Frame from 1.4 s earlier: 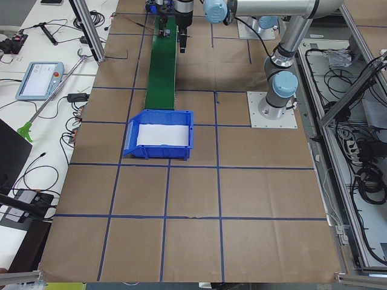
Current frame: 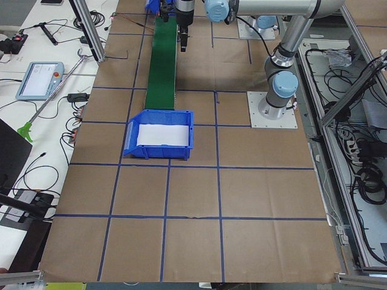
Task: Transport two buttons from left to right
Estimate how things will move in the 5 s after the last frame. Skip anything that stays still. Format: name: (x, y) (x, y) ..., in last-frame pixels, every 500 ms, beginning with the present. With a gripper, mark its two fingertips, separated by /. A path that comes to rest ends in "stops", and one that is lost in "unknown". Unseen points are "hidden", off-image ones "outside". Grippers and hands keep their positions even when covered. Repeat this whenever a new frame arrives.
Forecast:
robot's right gripper: (164, 20)/(164, 16) outside outside outside outside (166, 0)/outside (167, 3)/outside (166, 3)/outside outside outside outside

